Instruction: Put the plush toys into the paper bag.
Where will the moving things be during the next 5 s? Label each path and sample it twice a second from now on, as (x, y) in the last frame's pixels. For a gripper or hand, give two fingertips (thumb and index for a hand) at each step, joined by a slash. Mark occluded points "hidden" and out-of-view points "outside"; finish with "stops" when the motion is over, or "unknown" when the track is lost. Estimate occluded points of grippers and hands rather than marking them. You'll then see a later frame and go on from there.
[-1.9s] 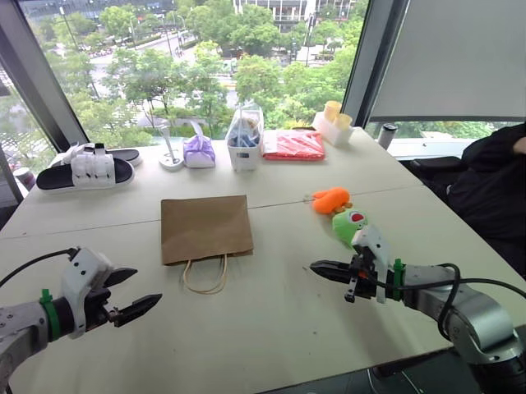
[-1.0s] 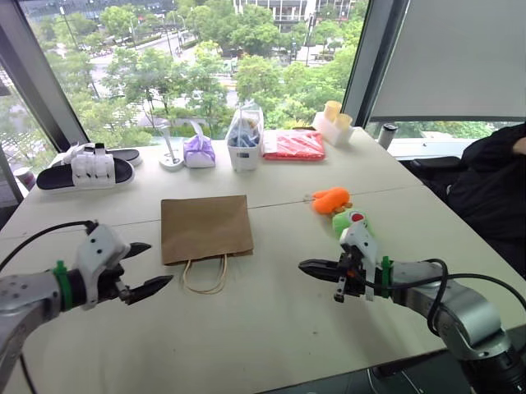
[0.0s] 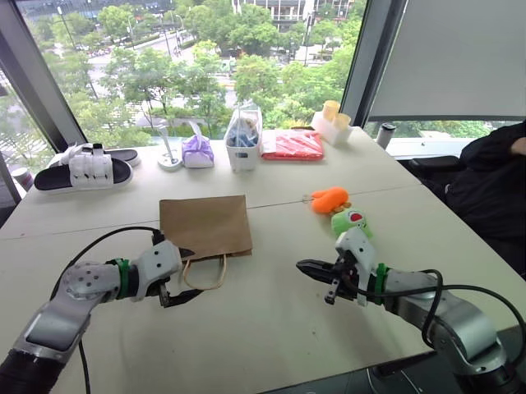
brown paper bag: (206, 231) (206, 231) (206, 227) (206, 217) (214, 218) (228, 225) (241, 228) (236, 232) (231, 236) (233, 244) (239, 255)
left gripper: (196, 253)/(205, 289) (193, 252)/(205, 287) (194, 250)/(205, 284) (200, 256)/(204, 264) (217, 243)/(220, 247) (240, 229)/(242, 232) (265, 213)/(267, 217) (257, 184)/(259, 187) (249, 154)/(251, 157) (256, 168)/(259, 171) (272, 192)/(275, 195)
right gripper: (296, 263)/(296, 266) (295, 264)/(295, 268) (293, 266)/(293, 269) (293, 265)/(293, 268) (282, 258)/(282, 260) (263, 246)/(263, 248) (246, 238)/(246, 240) (245, 246)/(245, 249) (245, 254)/(244, 258) (244, 252)/(242, 257) (241, 252)/(239, 256)
hand on the left: outside (523, 151)/(524, 167) (518, 157)/(524, 173) (516, 162)/(524, 178) (515, 165)/(524, 181) (510, 169)/(521, 187) (506, 172)/(519, 192) (505, 173)/(516, 192) stops
hand on the right: outside outside outside outside outside outside (519, 199)/(514, 207) (520, 191)/(514, 203) (521, 184)/(513, 199) (520, 186)/(514, 198) (517, 190)/(512, 197)

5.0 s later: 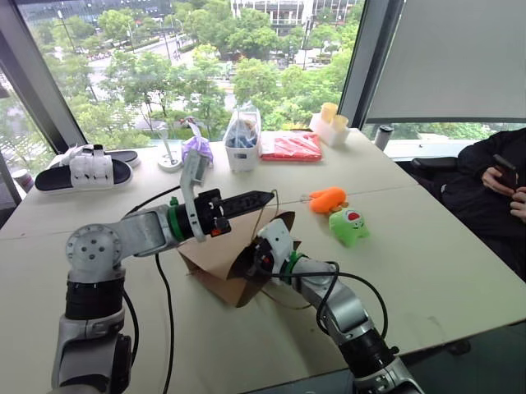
brown paper bag: (239, 255) (242, 244) (243, 244) (243, 242) (243, 236) (244, 233) (245, 231) (241, 230) (238, 229) (237, 222) (241, 223)
green plush toy: (351, 227) (351, 227) (351, 227) (351, 227) (349, 226) (341, 222) (342, 221) (311, 218) (283, 224) (272, 228) (297, 214)
left gripper: (272, 192)/(275, 195) (275, 176)/(278, 180) (273, 176)/(276, 179) (268, 179)/(270, 182) (263, 179)/(265, 182) (263, 174)/(265, 176) (258, 172)/(260, 174) (265, 164)/(267, 167) (272, 159)/(275, 162) (278, 162)/(280, 164) (264, 170)/(267, 173)
right gripper: (241, 252)/(239, 256) (237, 254)/(236, 258) (238, 254)/(236, 258) (258, 238)/(252, 242) (341, 185)/(320, 190) (340, 208)/(330, 221) (345, 214)/(339, 224) (315, 216)/(311, 220) (286, 223)/(283, 226) (275, 227)/(273, 230) (301, 214)/(297, 216)
hand on the left: (501, 175)/(514, 192) (502, 174)/(513, 192) (503, 175)/(514, 193) (504, 175)/(516, 193) (507, 176)/(516, 193) stops

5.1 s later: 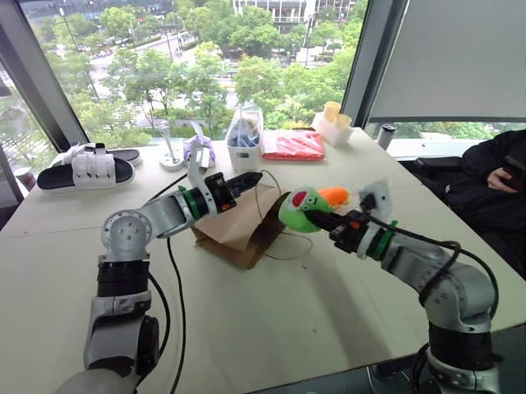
brown paper bag: (242, 224) (241, 222) (235, 222) (235, 218) (239, 221) (240, 223) (242, 210) (257, 210) (261, 204) (261, 201) (261, 200)
green plush toy: (304, 210) (288, 214) (274, 224) (284, 208) (293, 206) (271, 226) (255, 214) (266, 207) (263, 201) stops
orange plush toy: (330, 199) (330, 199) (330, 199) (330, 199) (330, 199) (330, 199) (330, 199) (330, 199) (330, 198) (329, 198) (334, 184)
left gripper: (261, 172)/(263, 175) (276, 157)/(279, 160) (287, 156)/(289, 158) (280, 165)/(283, 168) (285, 165)/(288, 168) (290, 160)/(292, 163) (278, 154)/(281, 156) (269, 136)/(271, 139) (272, 125)/(275, 128) (269, 117)/(272, 119) (265, 119)/(268, 121)
right gripper: (307, 210)/(303, 213) (291, 213)/(287, 216) (275, 223)/(273, 227) (289, 208)/(287, 211) (298, 206)/(294, 209) (271, 222)/(268, 225) (257, 212)/(253, 216) (277, 194)/(266, 205) (327, 166)/(303, 183) (342, 187)/(328, 191) (338, 179)/(332, 184)

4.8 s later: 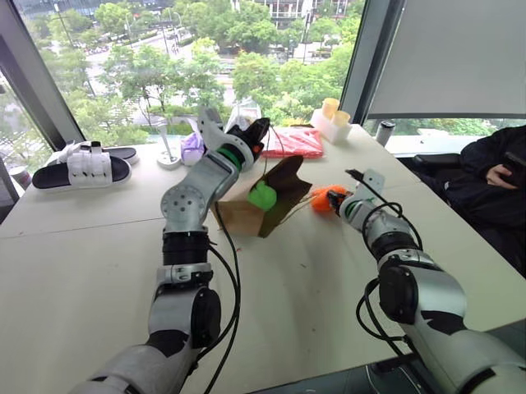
brown paper bag: (261, 199) (262, 200) (267, 207) (266, 207) (264, 205) (260, 202) (259, 198) (258, 194) (263, 198) (265, 200) (322, 161)
green plush toy: (261, 197) (263, 198) (269, 204) (268, 204) (268, 202) hidden hidden (261, 193) hidden hidden (317, 170)
orange plush toy: (328, 198) (343, 163) (302, 150) (309, 166) (291, 186) (277, 199) (277, 201) (276, 195) (283, 199) (288, 196) (325, 168)
left gripper: (267, 118)/(270, 121) (263, 120)/(265, 122) (267, 127)/(270, 130) (267, 126)/(270, 129) (270, 123)/(274, 126) (271, 121)/(276, 123) (267, 117)/(271, 119) (262, 110)/(266, 112) (265, 114)/(269, 117) (269, 119)/(273, 121) (259, 110)/(263, 112)
right gripper: (334, 190)/(328, 194) (345, 161)/(338, 169) (313, 146)/(309, 149) (320, 161)/(316, 165) (298, 180)/(295, 184) (276, 187)/(268, 196) (305, 170)/(284, 181) (360, 163)/(327, 163) (344, 177)/(327, 178) (334, 183)/(330, 184) (347, 102)/(342, 104)

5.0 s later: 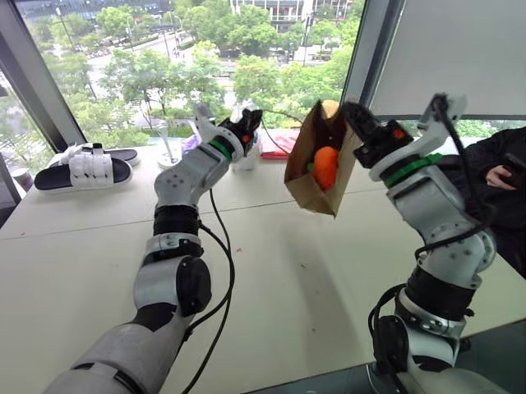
brown paper bag: (322, 161) (311, 180) (308, 200) (308, 204) (310, 207) (311, 208) (314, 209) (318, 210) (318, 209) (322, 208) (324, 207)
green plush toy: (317, 170) (315, 190) (311, 207) hidden hidden hidden hidden hidden hidden hidden hidden
orange plush toy: (325, 168) (305, 197) (301, 209) (305, 208) (309, 207) (310, 208) (311, 208) (313, 209) (314, 209) (315, 209) hidden
left gripper: (259, 110)/(263, 112) (256, 121)/(260, 123) (245, 120)/(265, 126) (261, 129)/(273, 130) (263, 172)/(270, 173) (262, 199)/(277, 203) (283, 204)/(305, 214) (296, 208)/(320, 224) (288, 204)/(312, 225) (298, 214)/(322, 239) (309, 221)/(333, 244)
right gripper: (347, 102)/(342, 104) (347, 121)/(343, 123) (386, 130)/(344, 126) (361, 148)/(346, 148) (349, 188)/(345, 189) (349, 213)/(346, 214) (334, 214)/(331, 215) (332, 213)/(328, 215) (338, 221)/(335, 223) (329, 224)/(325, 226) (327, 221)/(324, 222)
hand on the left: (510, 174)/(516, 190) (509, 173)/(514, 189) (509, 174)/(514, 190) (508, 174)/(514, 190) (510, 177)/(517, 192) (513, 179)/(520, 194) (515, 180)/(522, 195) stops

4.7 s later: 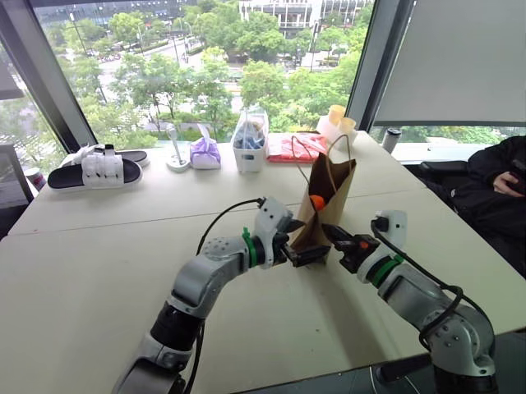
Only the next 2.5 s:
brown paper bag: (324, 207) (324, 207) (324, 207) (329, 207) (345, 205) (361, 204)
left gripper: (306, 222)/(330, 247) (312, 220)/(335, 243) (318, 218)/(340, 238) (328, 216)/(349, 235) (324, 207)/(336, 218) (321, 199)/(323, 202)
right gripper: (325, 223)/(321, 225) (329, 219)/(326, 220) (333, 214)/(330, 216) (338, 211)/(334, 213) (352, 215)/(349, 217) (367, 220)/(363, 222)

